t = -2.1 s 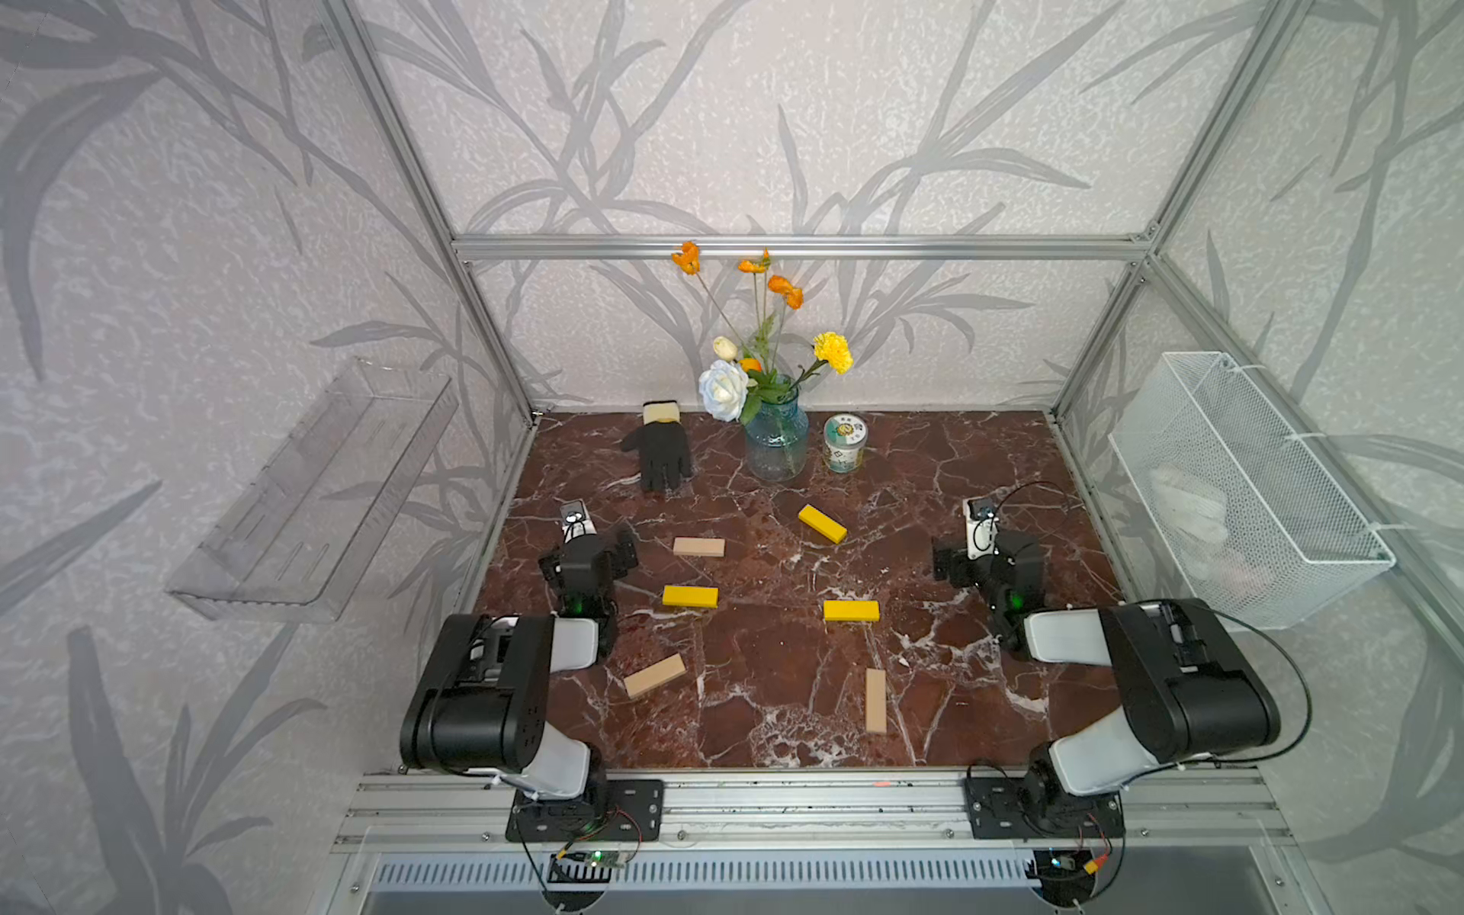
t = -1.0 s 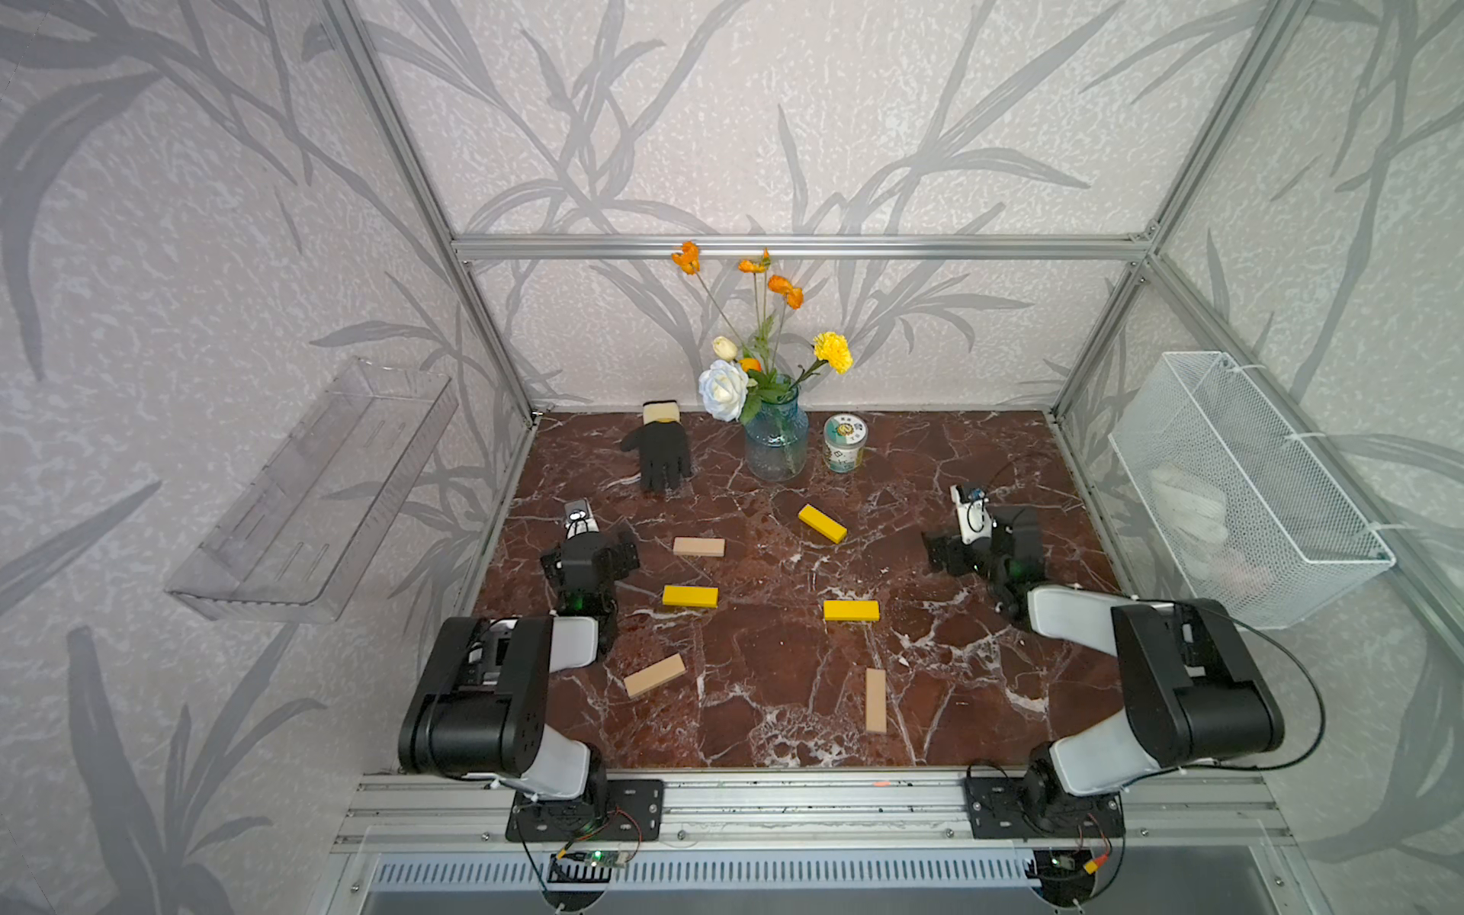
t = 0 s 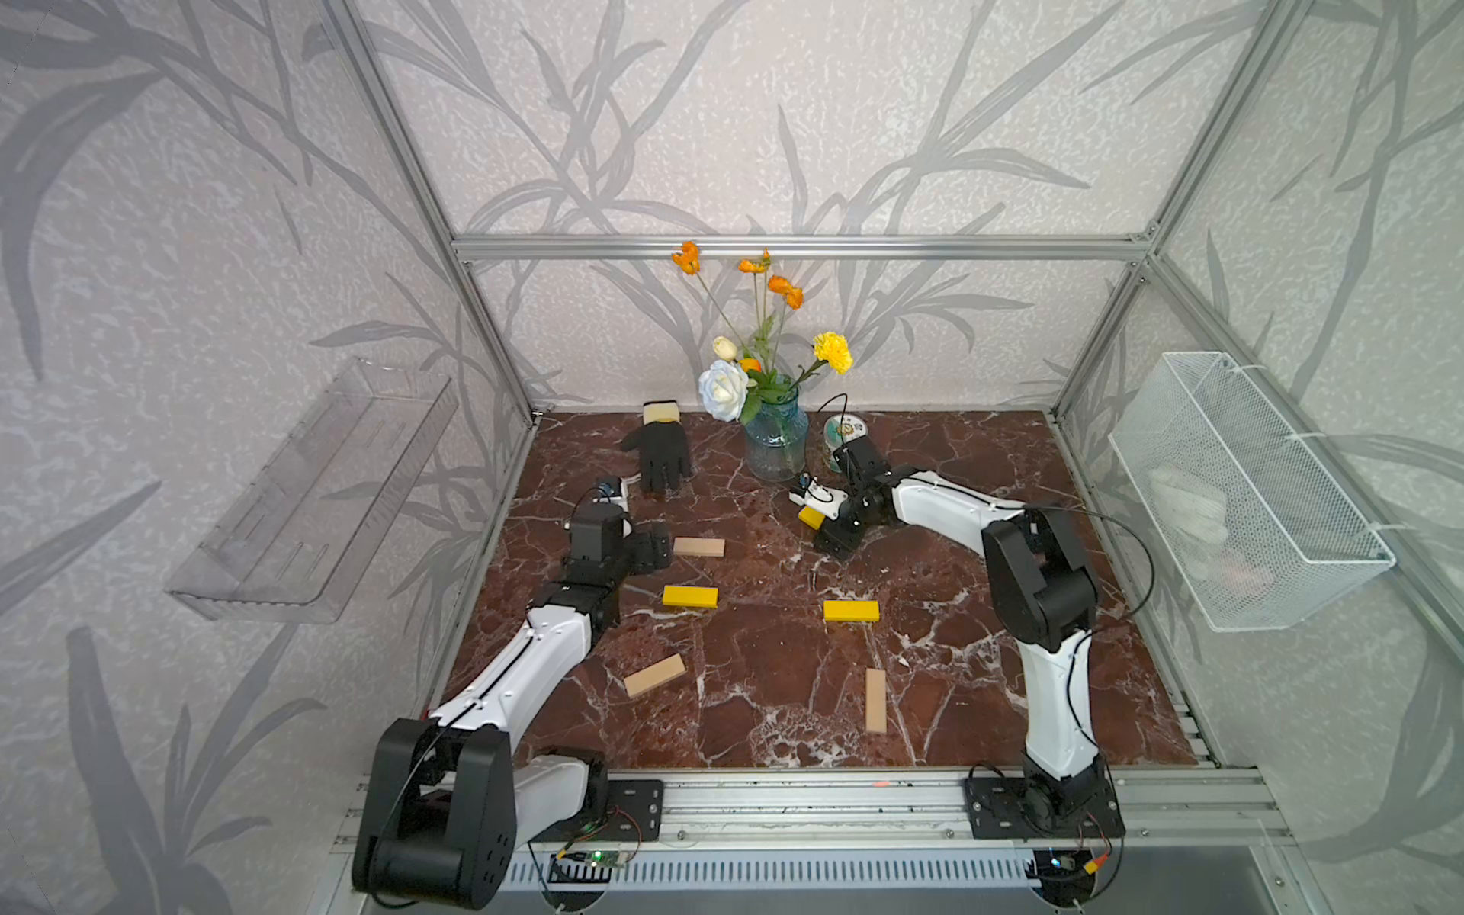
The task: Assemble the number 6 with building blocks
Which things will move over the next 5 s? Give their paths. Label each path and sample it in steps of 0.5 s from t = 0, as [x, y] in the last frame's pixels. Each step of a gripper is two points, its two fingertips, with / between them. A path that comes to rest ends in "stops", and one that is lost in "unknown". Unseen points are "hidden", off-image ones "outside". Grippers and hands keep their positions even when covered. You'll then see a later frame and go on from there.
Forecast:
robot's left gripper: [605, 533]/[661, 528] [603, 536]/[660, 530] [604, 537]/[660, 533] [604, 538]/[660, 533] [605, 537]/[661, 533] [605, 538]/[661, 533] [607, 539]/[663, 533] [630, 544]/[672, 509] [680, 557]/[699, 511] [704, 565]/[720, 524] [710, 558]/[715, 547]
robot's right gripper: [817, 548]/[834, 517] [820, 528]/[829, 515] [820, 547]/[822, 534] [798, 533]/[796, 519] [799, 545]/[798, 532] [797, 549]/[797, 525] [804, 568]/[807, 522] [841, 446]/[891, 408] [849, 475]/[898, 447] stops

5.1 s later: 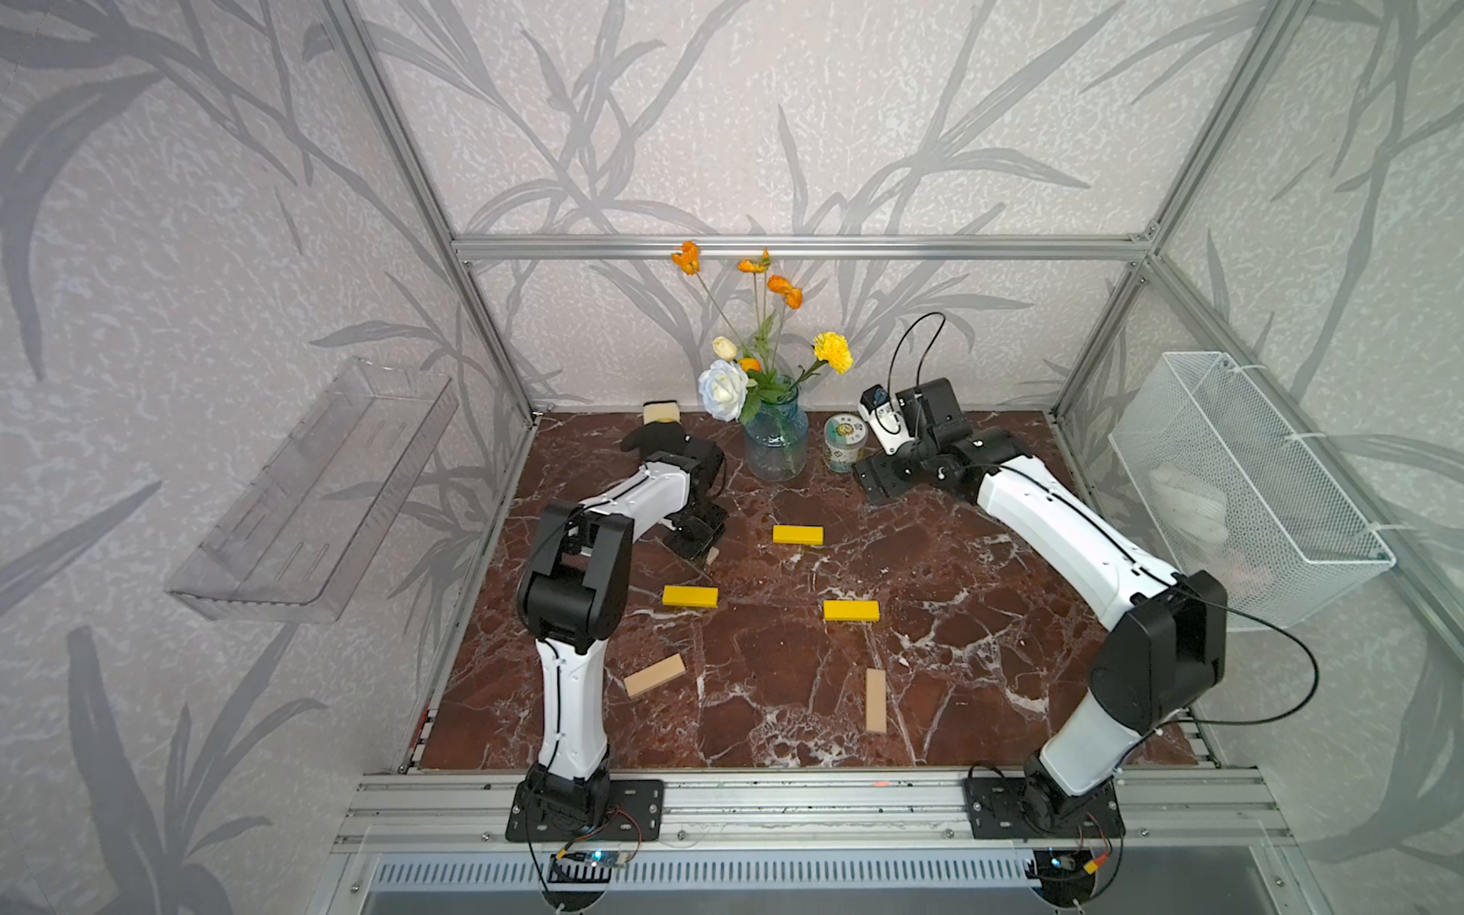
plain wooden block: [698, 544] [715, 538] [741, 552] [752, 549] [761, 549] stops
yellow block: [851, 611] [851, 611] [851, 611] [851, 611] [851, 611] [851, 611] [851, 611] [851, 611] [843, 599] [833, 559] [833, 565]
robot's left gripper: [701, 557]/[709, 546] [714, 555]/[727, 551] [743, 564]/[756, 563] [750, 563]/[763, 563] [760, 564]/[773, 563] [756, 566]/[786, 565] [752, 558]/[796, 558] [725, 516]/[770, 511] [695, 539]/[739, 529] [687, 542]/[731, 531] [685, 546]/[728, 534]
robot's right gripper: [858, 476]/[905, 449] [870, 494]/[917, 466] [892, 500]/[942, 473] [896, 501]/[946, 474] [899, 501]/[950, 474] [899, 503]/[951, 475] [889, 571]/[919, 524] [870, 636]/[865, 587] [853, 599]/[854, 588] [843, 579]/[852, 567] [839, 579]/[852, 572]

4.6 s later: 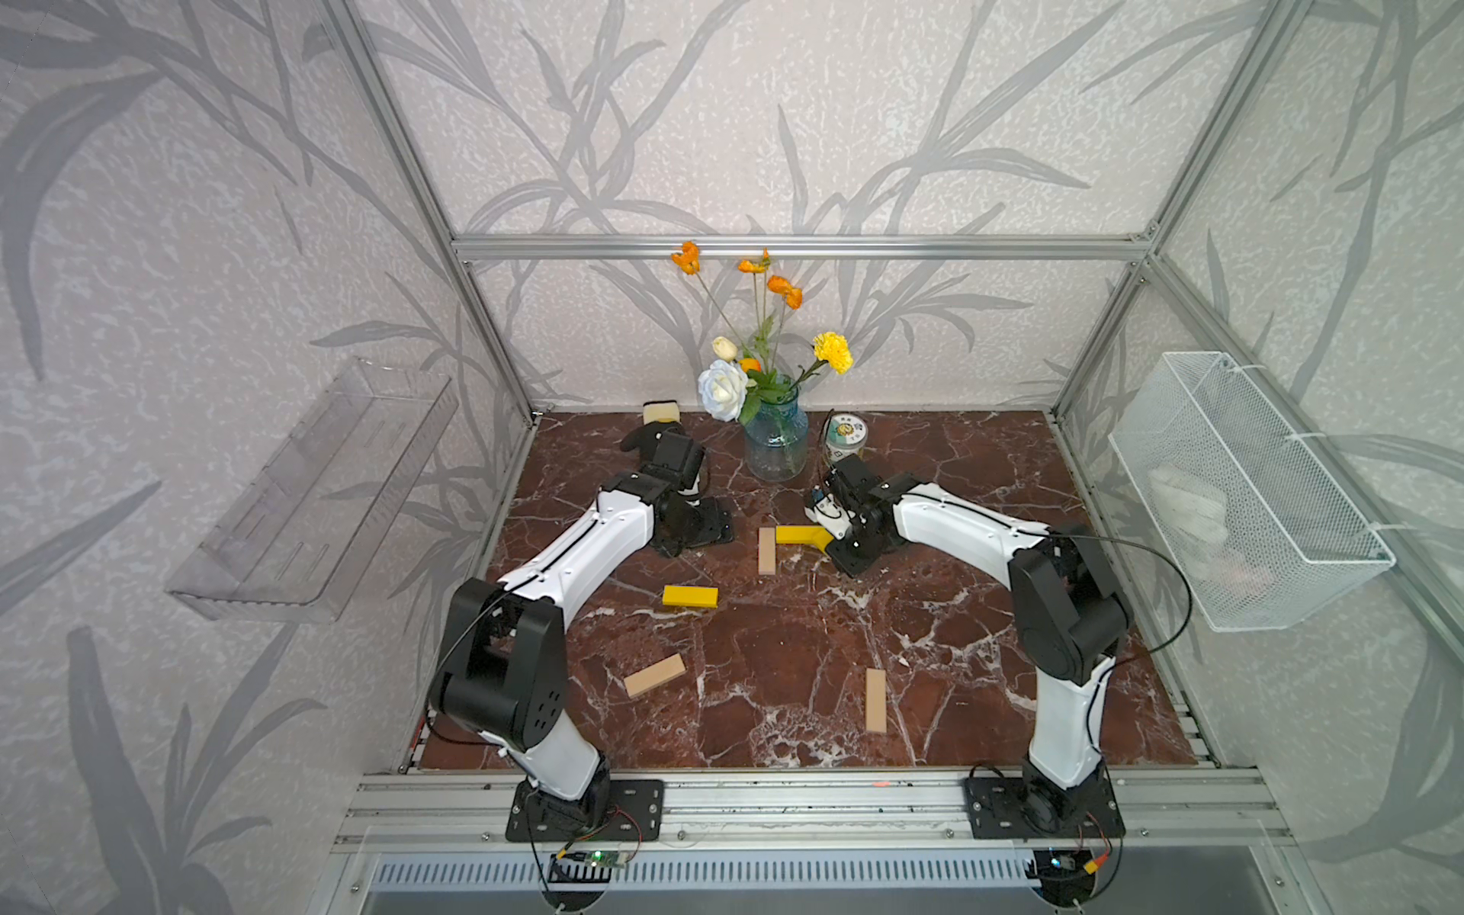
yellow block: [833, 547] [833, 570] [805, 575] stops
robot's left gripper: [687, 543]/[731, 532] [683, 549]/[726, 538] [673, 564]/[716, 551] [661, 569]/[704, 554] [659, 570]/[701, 555] stops
robot's right gripper: [840, 568]/[851, 558] [836, 593]/[848, 584] [820, 596]/[821, 580] [809, 591]/[808, 575] stops

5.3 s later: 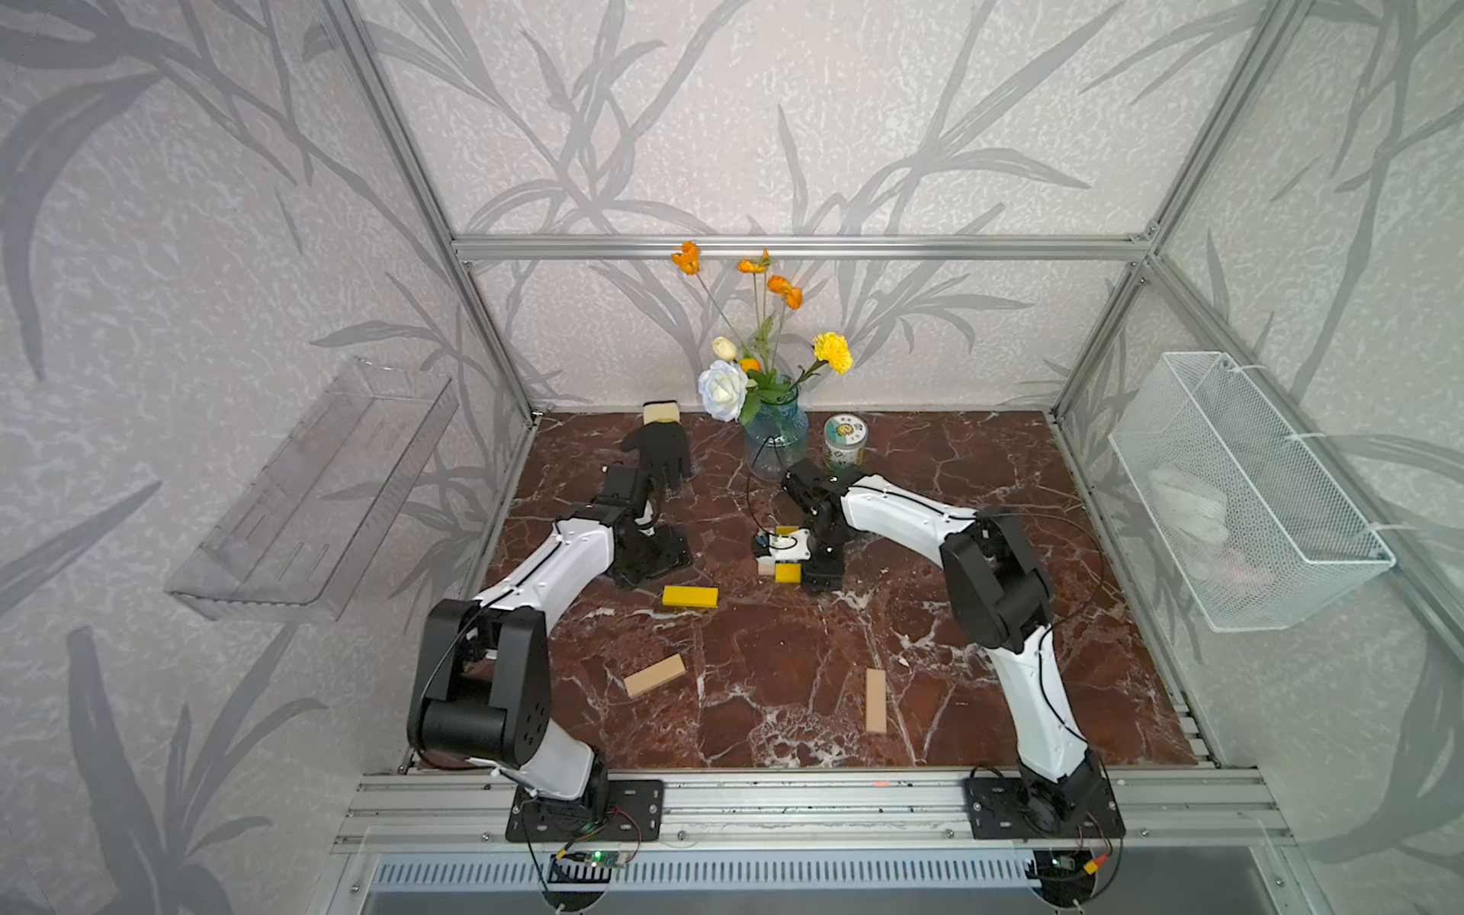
plain wooden block: [876, 700] [876, 700] [876, 700] [876, 700] [876, 700] [865, 688] [823, 640] [821, 611] stops
robot's left gripper: [649, 577]/[690, 559] [649, 579]/[690, 561] [648, 588]/[689, 569] [653, 599]/[693, 577] [653, 610]/[694, 587] [653, 627]/[694, 604] stops
robot's right gripper: [811, 596]/[809, 560] [815, 585]/[818, 535] [868, 599]/[915, 569] [900, 715]/[939, 709] [861, 696]/[900, 694] [856, 689]/[874, 689] [815, 640]/[832, 638] [813, 612]/[830, 611] stops

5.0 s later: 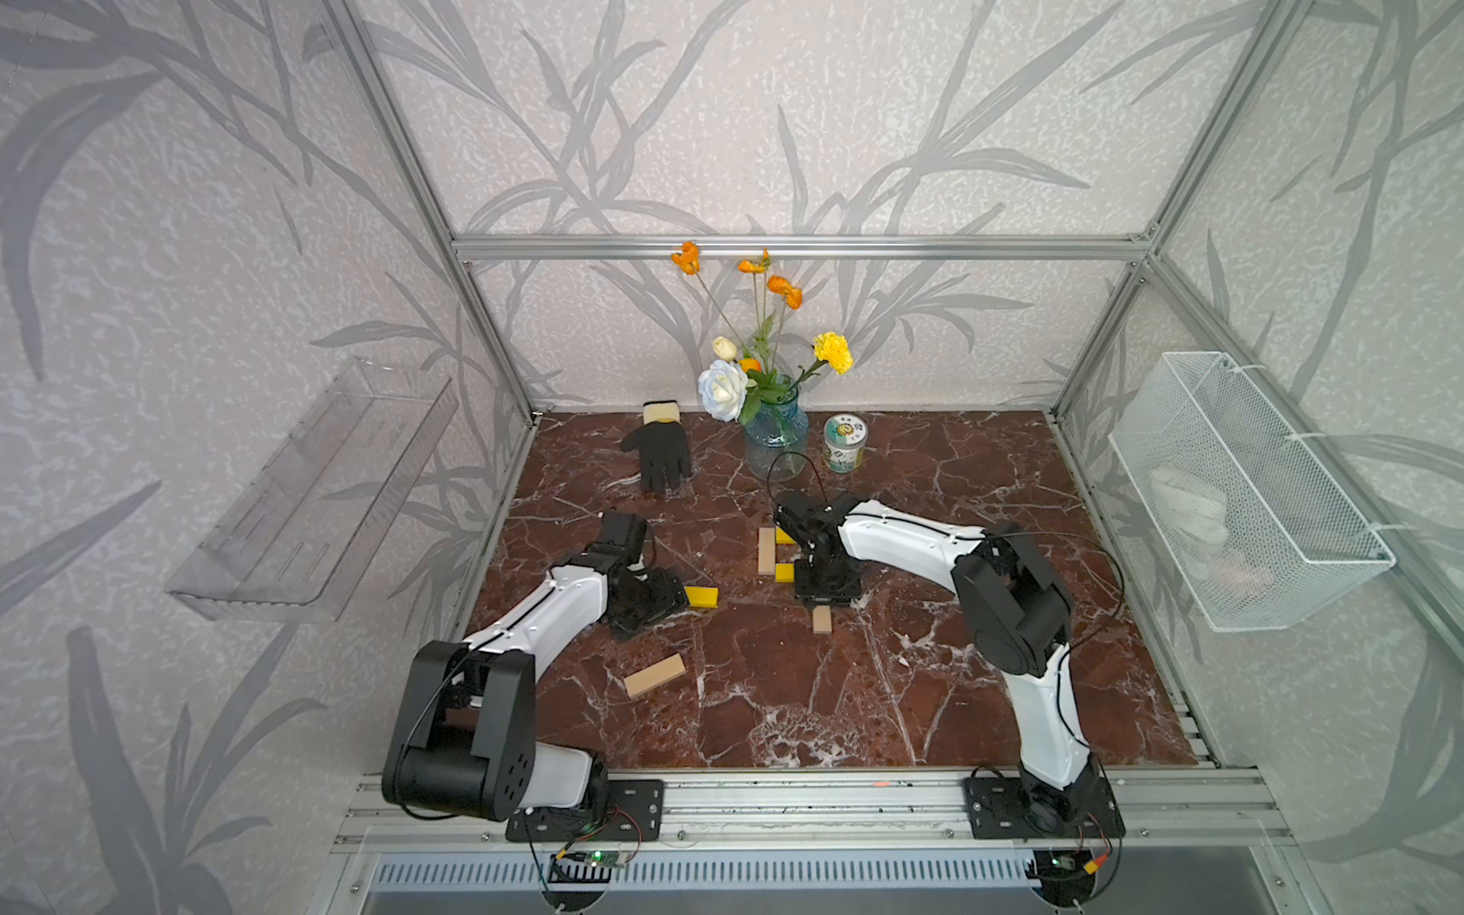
yellow block: [691, 595] [691, 595] [691, 595] [691, 595] [691, 595] [691, 595] [692, 596] [701, 601] [723, 607] [742, 612] [751, 608]
robot's left gripper: [645, 625]/[685, 602] [643, 625]/[684, 602] [641, 626]/[681, 602] [640, 627]/[680, 603] [654, 629]/[685, 593] [690, 624]/[709, 585] [702, 613]/[713, 596] [700, 608]/[713, 600] [719, 627]/[733, 626] [740, 627]/[755, 627] [747, 623]/[761, 623]
robot's right gripper: [813, 606]/[830, 606] [813, 605]/[830, 605] [806, 602]/[837, 602] [792, 608]/[844, 601] [794, 584]/[852, 567] [831, 563]/[887, 551] [847, 554]/[899, 550] [854, 545]/[903, 546] [862, 551]/[912, 551] stops

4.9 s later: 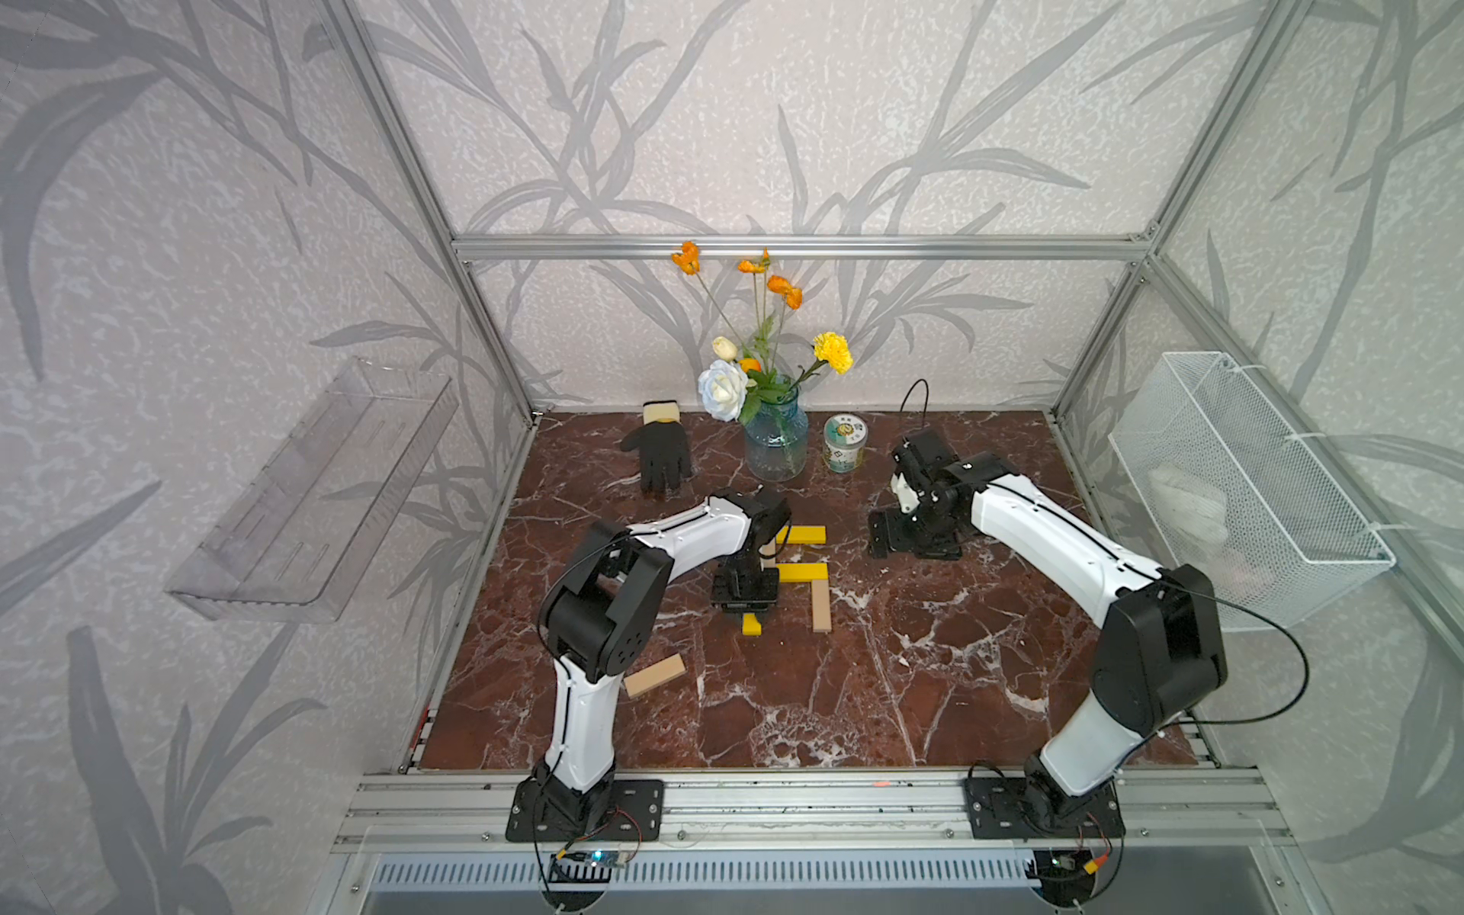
robot's left gripper: [746, 623]/[761, 623] [753, 620]/[767, 620] [758, 617]/[773, 618] stops

